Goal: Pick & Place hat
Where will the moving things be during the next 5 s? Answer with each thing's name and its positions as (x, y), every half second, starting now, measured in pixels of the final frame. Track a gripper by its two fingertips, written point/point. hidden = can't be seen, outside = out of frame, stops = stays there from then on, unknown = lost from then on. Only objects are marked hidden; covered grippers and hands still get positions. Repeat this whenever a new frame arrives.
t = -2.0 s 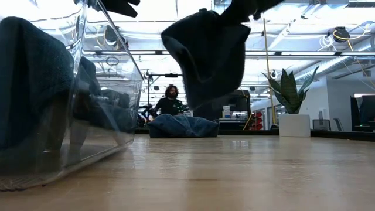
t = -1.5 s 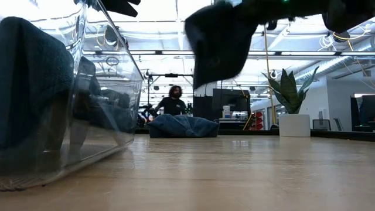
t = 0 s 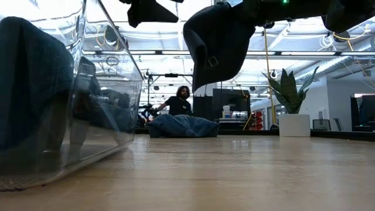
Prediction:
dark navy cap: (218, 44) (217, 46) (217, 50) (217, 51) (215, 50) (214, 49) (202, 47) (188, 43) (174, 40) (144, 37) (115, 34)
robot's left gripper: (182, 17)/outside (188, 3)/outside (211, 12)/(221, 13) (202, 22)/(214, 26) (201, 27)/(212, 34) (202, 15)/(214, 23) (210, 20)/(219, 22) (199, 15)/(199, 15) (175, 10)/(175, 10) outside outside
robot's right gripper: (225, 15)/(225, 15) (224, 18)/(224, 18) (224, 21)/(224, 21) (224, 20)/(224, 20) (224, 20)/(224, 20) (224, 22)/(224, 22) (224, 22)/(224, 22) (221, 21)/(222, 21) (212, 1)/(214, 11) stops

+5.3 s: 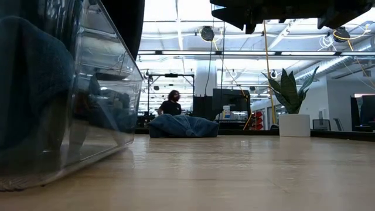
dark navy cap: (97, 32) (94, 34) (94, 37) (95, 40) (96, 41) (97, 43) (97, 45) (96, 46) (95, 47) stops
robot's left gripper: outside outside outside outside outside outside (96, 2)/(95, 2) (88, 10)/(88, 9) outside outside outside

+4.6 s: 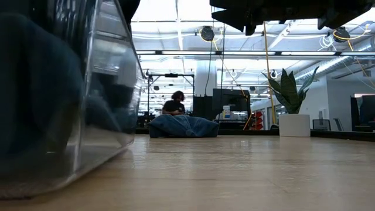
dark navy cap: (91, 48) (93, 47) (93, 48) (93, 49) (94, 50) (94, 54) (94, 54) (88, 69) (95, 62) (94, 68) (108, 72)
blue denim cap: (47, 88) (47, 87) (47, 89) (47, 91) (47, 93) (46, 100) (46, 100) (45, 105) (50, 100) (51, 102) (59, 101)
robot's left gripper: outside outside outside outside (81, 59)/(63, 46) (77, 4)/(76, 2) outside (106, 84)/(105, 84) (117, 28)/(117, 27) (86, 62)/(86, 61) (89, 98)/(89, 97)

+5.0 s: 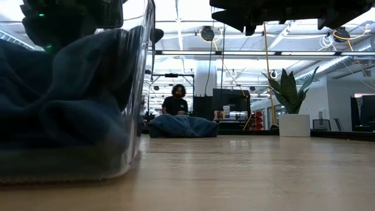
dark navy cap: (108, 72) (102, 73) (100, 91) (103, 98) (107, 85) stops
blue denim cap: (183, 126) (183, 126) (183, 126) (183, 126) (183, 126) (183, 126) (183, 126) (183, 126) (183, 126) (182, 126) (185, 113)
robot's left gripper: (89, 98)/(89, 97) (117, 29)/(117, 29) (116, 96)/(116, 95) (123, 100)/(123, 100) (127, 34)/(126, 33) outside (135, 19)/(136, 15) (136, 28)/(139, 21) (135, 29)/(139, 21) (140, 38)/(144, 33) (141, 37)/(146, 31)
robot's right gripper: (210, 4)/(213, 16) (210, 6)/(213, 18) (210, 8)/(213, 19) (210, 8)/(213, 19) (210, 9)/(213, 20) (212, 47)/(217, 50) (221, 90)/(224, 86) (221, 121)/(217, 112) (218, 133)/(212, 123) (212, 127)/(210, 122) (211, 121)/(211, 120)

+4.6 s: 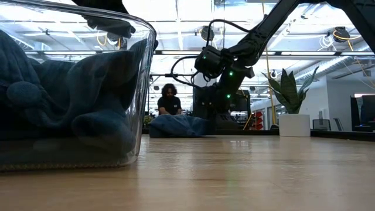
blue denim cap: (182, 126) (186, 109) (190, 93) (203, 61) (210, 41) (209, 36) (206, 31) (205, 28) (204, 25) (200, 18) (192, 5)
robot's left gripper: (141, 37)/(146, 31) (141, 37)/(145, 31) (140, 38)/(144, 32) (142, 37)/(147, 30) (161, 44)/(167, 37) (169, 48)/(175, 44) (160, 40)/(168, 31) (173, 27)/(179, 13) (176, 11)/(176, 10) outside outside
robot's right gripper: (211, 126)/(210, 122) (209, 116)/(209, 116) (214, 66)/(214, 66) (231, 28)/(231, 28) (231, 15)/(231, 15) (229, 16)/(229, 16) outside outside outside (237, 30)/(244, 29) (227, 33)/(228, 25)

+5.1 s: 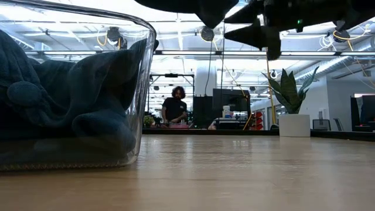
blue denim cap: (190, 3) (190, 2) (194, 2) (206, 6) (196, 11) (204, 11) (239, 24) (246, 34) (193, 32) (199, 33) (194, 33)
robot's right gripper: (225, 33)/(225, 20) (219, 1)/outside outside outside outside outside (244, 5)/(244, 5) (225, 5)/(225, 5) (207, 7)/(207, 7) (202, 10)/(202, 10) (198, 8)/(198, 8)

